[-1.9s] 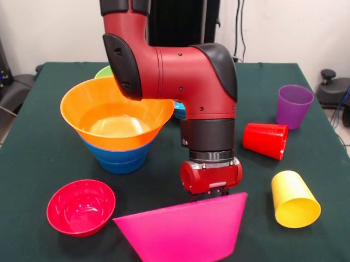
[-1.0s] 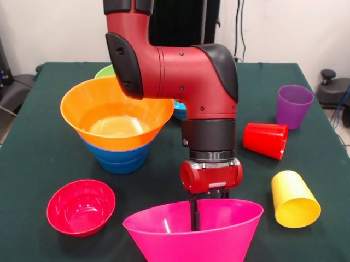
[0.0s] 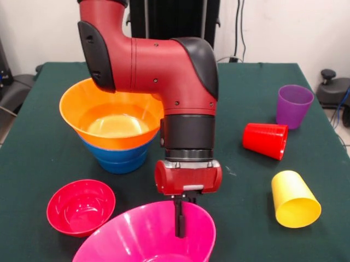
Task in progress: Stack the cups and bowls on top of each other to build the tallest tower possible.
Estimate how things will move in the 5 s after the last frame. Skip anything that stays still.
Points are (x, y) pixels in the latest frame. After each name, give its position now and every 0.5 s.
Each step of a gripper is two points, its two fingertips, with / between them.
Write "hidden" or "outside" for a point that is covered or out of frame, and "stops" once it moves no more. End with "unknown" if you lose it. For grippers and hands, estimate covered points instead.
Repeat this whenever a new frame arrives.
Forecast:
large pink bowl: (147, 241) (150, 238) (158, 228) (167, 212) (175, 200) (198, 181) (222, 146) (244, 143) (247, 100) (241, 47) (222, 39)
gripper: (187, 235)/(187, 235) (188, 234)/(188, 234) (196, 214)/(196, 214) (205, 192)/(205, 192) (216, 177)/(216, 177) (240, 161)/(240, 161) (270, 139)/(270, 139) (285, 124)/(285, 124) (291, 82)/(291, 82) (291, 34)/(291, 34) (271, 26)/(271, 26)

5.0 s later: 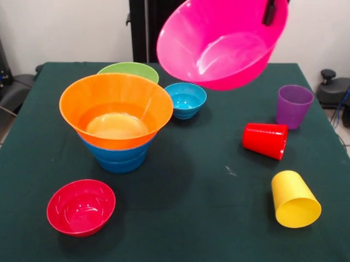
large pink bowl: (222, 39) (177, 37) (147, 38) (132, 40) (124, 52) (113, 71) (107, 87) (108, 108) stops
large orange bowl: (116, 112) (116, 112) (116, 112) (116, 112) (116, 112) (116, 112) (116, 112) (112, 114) (110, 113) stops
gripper: (271, 26)/(271, 26) (224, 30)/(224, 30) (196, 35)/(196, 35) (184, 42)/(184, 42) (178, 58)/(178, 58) (166, 82)/(166, 82) (160, 91)/(155, 88) (163, 94)/(143, 84) (161, 94)/(140, 84) (159, 94)/(139, 84) (160, 84)/(140, 74)

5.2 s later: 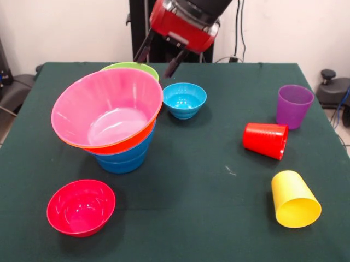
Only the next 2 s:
gripper: (164, 77)/(143, 66) (186, 48)/(165, 37) (200, 44)/(178, 33) (217, 58)/(195, 48) (220, 66)/(198, 57)

